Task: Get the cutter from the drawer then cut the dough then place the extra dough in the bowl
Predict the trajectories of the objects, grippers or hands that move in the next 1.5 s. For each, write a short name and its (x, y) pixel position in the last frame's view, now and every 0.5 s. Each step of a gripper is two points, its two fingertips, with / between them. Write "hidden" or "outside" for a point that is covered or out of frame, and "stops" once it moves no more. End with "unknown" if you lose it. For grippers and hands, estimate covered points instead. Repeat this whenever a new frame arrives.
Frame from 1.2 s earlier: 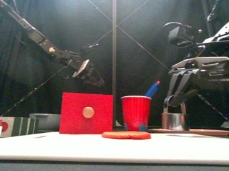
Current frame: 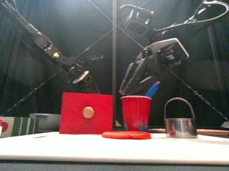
robot's left gripper: (97, 90)/(101, 90) (92, 95)/(94, 95) (89, 98)/(91, 99) (89, 98)/(91, 99)
robot's right gripper: (137, 76)/(128, 79) (105, 90)/(104, 90) (81, 99)/(81, 99) (68, 101)/(68, 101)

